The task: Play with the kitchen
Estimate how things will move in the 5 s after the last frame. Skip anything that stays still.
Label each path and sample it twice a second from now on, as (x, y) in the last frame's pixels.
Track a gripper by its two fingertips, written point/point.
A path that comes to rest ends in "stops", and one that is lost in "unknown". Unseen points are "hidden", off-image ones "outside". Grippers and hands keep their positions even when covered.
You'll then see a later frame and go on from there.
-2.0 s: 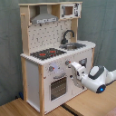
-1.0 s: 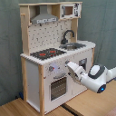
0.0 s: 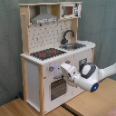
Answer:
gripper: (59, 68)/(62, 75) (57, 66)/(58, 74) (55, 65)/(56, 74) (52, 65)/(53, 74) (50, 65)/(52, 73) (51, 69)/(51, 69) stops

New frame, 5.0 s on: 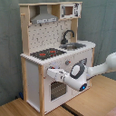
gripper: (51, 69)/(51, 69) (51, 69)/(51, 69) (51, 69)/(51, 69) (47, 69)/(55, 66) (50, 68)/(57, 65) (54, 66)/(61, 64) (57, 67)/(64, 65) (55, 68)/(63, 65) (52, 70)/(59, 66) (49, 70)/(56, 66) (52, 68)/(52, 68)

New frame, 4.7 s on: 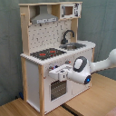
gripper: (49, 70)/(56, 66) (52, 68)/(52, 68) (52, 68)/(52, 68) (52, 68)/(52, 68) (52, 68)/(52, 68) (52, 68)/(52, 68) (53, 68)/(53, 68) (53, 68)/(53, 68) (53, 68)/(53, 68) (52, 66)/(53, 71) (52, 64)/(54, 73)

